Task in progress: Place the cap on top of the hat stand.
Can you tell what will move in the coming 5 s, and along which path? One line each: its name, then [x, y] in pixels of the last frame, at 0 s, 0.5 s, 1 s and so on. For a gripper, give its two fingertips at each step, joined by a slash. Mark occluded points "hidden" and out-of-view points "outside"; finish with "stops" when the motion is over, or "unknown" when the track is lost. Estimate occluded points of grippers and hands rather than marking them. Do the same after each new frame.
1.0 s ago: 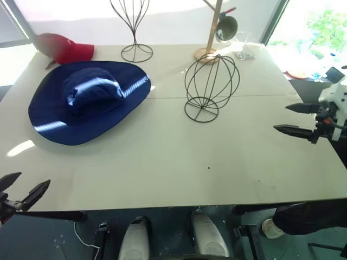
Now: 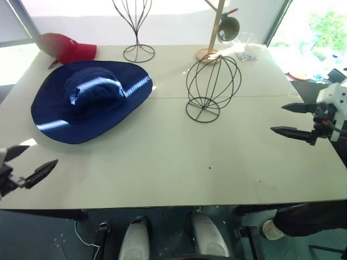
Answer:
navy blue wide-brimmed hat: [91, 100] [92, 99] [94, 97] [94, 96] [99, 90] [136, 64] [193, 44] [250, 24] [248, 50] [249, 74] [247, 76]
left gripper: [30, 146]/[58, 160] [88, 111]/[106, 135] [102, 109]/[111, 127] [105, 110]/[108, 116] [105, 102]/[107, 106] [127, 58]/[129, 62] [169, 36]/[171, 39] [211, 13]/[213, 16] [209, 40]/[209, 43] [205, 71]/[204, 74] [195, 84]/[194, 87]
right gripper: [281, 107]/[270, 128] [261, 121]/[256, 151] [256, 121]/[248, 153] [256, 115]/[249, 149] [258, 113]/[250, 145] [298, 102]/[285, 132] [319, 100]/[301, 129] [340, 97]/[317, 127] outside outside outside

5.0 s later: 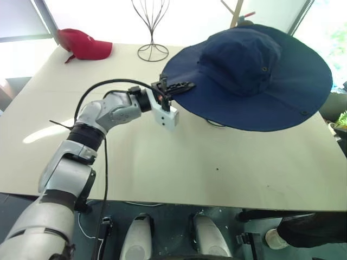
navy blue wide-brimmed hat: [247, 76] [244, 77] [242, 83] [239, 89] [235, 92] [233, 91] [231, 90] [228, 93] [226, 96] [227, 96] [226, 99]
left gripper: [195, 84]/[194, 87] [207, 76]/[206, 79] [198, 81]/[196, 90] [191, 80]/[187, 99] [172, 67]/[172, 100] [158, 75]/[156, 106] [144, 83]/[140, 111] [138, 84]/[134, 112] [138, 83]/[135, 110] [138, 81]/[136, 108] [136, 80]/[135, 105]
right gripper: outside outside outside outside [345, 114]/[317, 141] [303, 113]/[287, 131] [261, 111]/[257, 121] [240, 118]/[241, 122] [234, 124]/[233, 133] [242, 120]/[237, 141] [273, 133]/[267, 153]

